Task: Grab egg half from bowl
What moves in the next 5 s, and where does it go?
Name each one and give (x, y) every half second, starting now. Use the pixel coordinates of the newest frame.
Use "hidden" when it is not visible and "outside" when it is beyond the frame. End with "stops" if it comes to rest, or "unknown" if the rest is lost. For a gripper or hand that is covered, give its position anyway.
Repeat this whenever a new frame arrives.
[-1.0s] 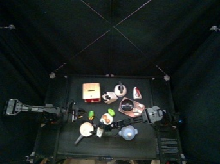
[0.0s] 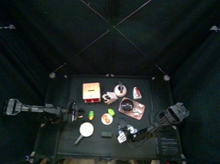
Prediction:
robot's right gripper: (119, 133) (127, 135) (130, 135) (131, 135) (130, 135) (129, 135) (129, 135) (130, 133) (131, 131) (131, 133) (131, 133)

